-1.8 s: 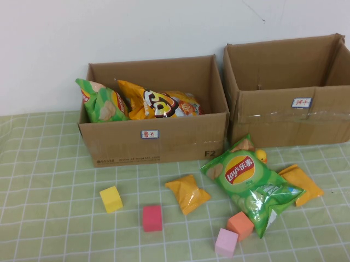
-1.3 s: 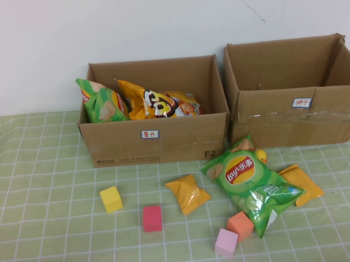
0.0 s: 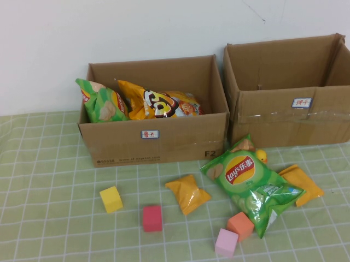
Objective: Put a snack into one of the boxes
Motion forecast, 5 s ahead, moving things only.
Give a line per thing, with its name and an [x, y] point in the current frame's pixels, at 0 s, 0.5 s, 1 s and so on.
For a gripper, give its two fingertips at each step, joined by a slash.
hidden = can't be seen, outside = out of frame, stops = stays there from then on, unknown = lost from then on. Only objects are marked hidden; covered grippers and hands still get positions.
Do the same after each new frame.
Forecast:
robot's left gripper: outside outside outside outside [45, 157]/[45, 157] [121, 121]/[121, 121] [168, 152]/[168, 152] [177, 135]/[177, 135] [180, 136]/[180, 136] [175, 131]/[186, 142] [173, 134]/[195, 158]

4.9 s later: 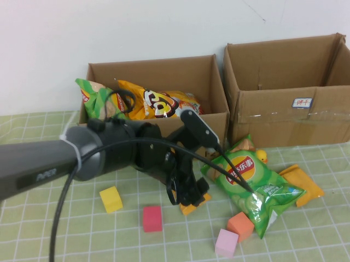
small orange snack packet: [188, 194] [188, 194] [188, 195] [188, 198] [187, 195] [211, 175] [273, 78] hidden [276, 101] stops
robot's left gripper: [174, 129]/[196, 152] [179, 132]/[202, 153] [175, 143]/[198, 162] [174, 150]/[196, 169] [177, 157]/[189, 168] [195, 137]/[209, 145] [269, 35]/[286, 39] outside/[275, 14] [236, 9]/[240, 13] outside [92, 46]/[92, 46]

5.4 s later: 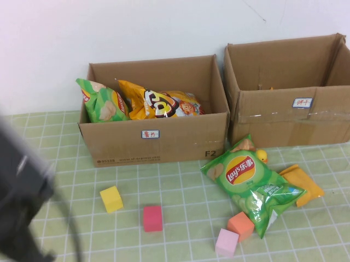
green Lay's chip bag: [253, 185] [253, 185] [253, 185] [253, 185] [253, 189] [252, 188] [240, 194] [176, 97] [185, 46] [184, 76] [184, 86]
orange foam cube: [240, 227] [240, 227] [240, 227] [240, 227] [240, 227] [239, 227] [229, 246] [229, 241] stops
light pink foam cube: [226, 243] [226, 243] [226, 243] [226, 243] [226, 243] [225, 243] [214, 258] [213, 254] stops
robot's left gripper: [31, 158]/[31, 158] outside outside outside outside outside outside stops
robot's right gripper: outside [341, 207]/[341, 207] [285, 151]/[301, 143] [249, 145]/[270, 138] [239, 166]/[257, 160] [241, 165]/[246, 164] [227, 162]/[228, 162] [184, 67]/[185, 68] [192, 19]/[193, 19] [178, 23]/[189, 23] [195, 59]/[206, 50]

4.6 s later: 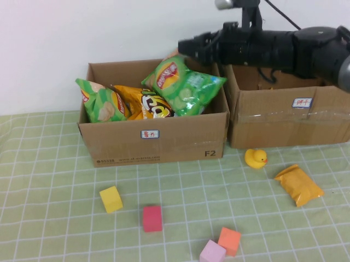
small orange snack packet: [299, 185] [299, 185] [299, 185] [299, 185] [299, 186] [296, 188] [294, 124] hidden hidden hidden hidden
robot's right gripper: [176, 35]/[190, 33] [210, 58]/[221, 49] [297, 113]/[313, 105] [282, 157]/[299, 151] [268, 170]/[294, 161] [268, 176]/[289, 170] [264, 139]/[283, 137] [263, 6]/[285, 7] [241, 51]/[265, 55] [283, 22]/[284, 22] [346, 144]/[346, 143]

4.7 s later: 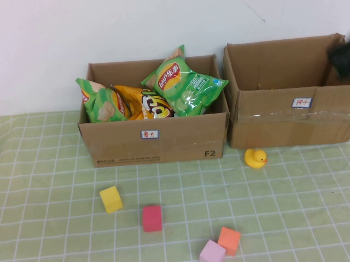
robot's right gripper: [311, 45]/[312, 45] outside outside stops

